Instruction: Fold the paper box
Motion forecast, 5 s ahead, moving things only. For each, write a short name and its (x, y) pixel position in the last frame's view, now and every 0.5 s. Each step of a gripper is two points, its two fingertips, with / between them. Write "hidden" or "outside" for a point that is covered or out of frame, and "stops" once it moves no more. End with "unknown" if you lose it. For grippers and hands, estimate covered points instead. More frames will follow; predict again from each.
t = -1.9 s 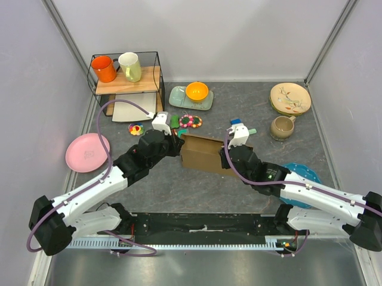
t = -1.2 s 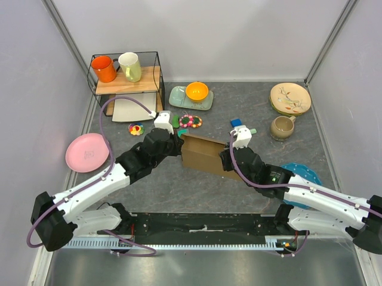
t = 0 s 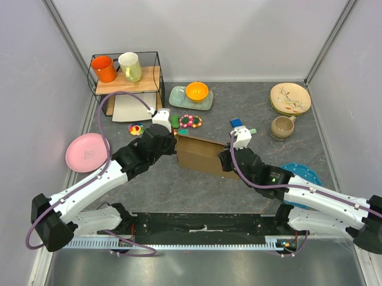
robot's right gripper: (220, 153)/(220, 153) (219, 153)/(219, 153) (219, 153)/(219, 153) (220, 153)/(220, 153) (220, 153)/(220, 153) (220, 153)/(220, 153) (220, 153)/(220, 153) (220, 154)/(220, 154) (220, 154)/(220, 154) (223, 156)/(229, 154) (221, 148)/(226, 146)

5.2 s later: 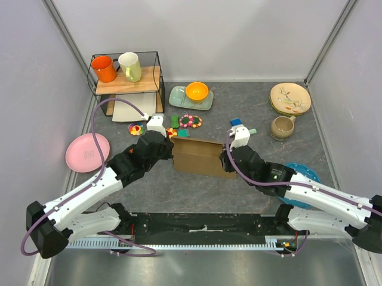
robot's left gripper: (172, 144)/(172, 144) (172, 144)/(172, 144) (173, 146)/(175, 146) (168, 144)/(171, 145) (172, 127)/(174, 128) (180, 135)/(180, 135) (180, 137)/(180, 137) (180, 138)/(180, 138) (177, 140)/(177, 140) (183, 129)/(183, 129) (181, 165)/(181, 165)
robot's right gripper: (220, 155)/(225, 154) (214, 136)/(220, 134) (202, 144)/(208, 142) (203, 143)/(208, 142) (204, 145)/(208, 143) (204, 146)/(208, 144) (205, 146)/(210, 144) stops

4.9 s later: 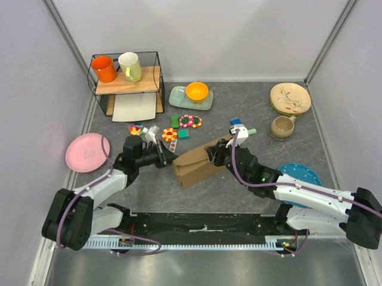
brown cardboard box: (204, 161) (204, 161) (204, 161) (204, 161) (205, 161) (206, 161) (209, 161) (213, 162) (215, 160) (217, 159) (218, 159)
robot's left gripper: (183, 159)/(183, 159) (176, 135)/(176, 135) (180, 154)/(180, 154) (179, 151)/(180, 151) (186, 163)/(186, 163) (190, 169)/(190, 169) (194, 171)/(194, 171) (195, 166)/(195, 166) (196, 164)/(196, 164) (198, 162)/(198, 162) (205, 159)/(205, 159)
robot's right gripper: (206, 148)/(210, 147) (206, 148)/(210, 147) (205, 147)/(210, 147) (205, 147)/(210, 147) (205, 148)/(209, 147) (206, 148)/(210, 147) (208, 148)/(212, 147) (218, 145)/(224, 145) (236, 140)/(242, 141) (239, 135)/(247, 136) (232, 134)/(241, 134)

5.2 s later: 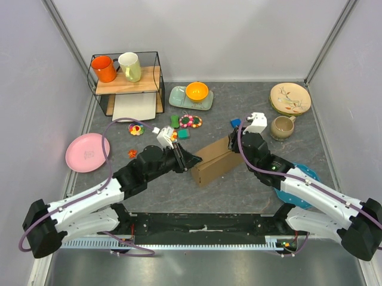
brown cardboard box: (219, 159) (219, 159) (219, 159) (218, 163) (219, 173) (218, 180) (216, 182) (214, 183) (212, 184) stops
robot's left gripper: (199, 159)/(201, 159) (178, 164)/(183, 164) (180, 156)/(185, 156) (200, 143)/(204, 143) (224, 176)/(226, 178) (225, 192)/(227, 194) (211, 197)/(214, 200) (190, 202)/(195, 204) (186, 183)/(191, 183) (183, 155)/(188, 154) (168, 188)/(175, 186)
robot's right gripper: (231, 134)/(239, 135) (230, 129)/(241, 129) (227, 134)/(236, 134) (228, 139)/(236, 140) (229, 153)/(235, 154) (242, 152)/(254, 153) (239, 158)/(255, 160) (233, 158)/(247, 160) (232, 166)/(244, 168) stops

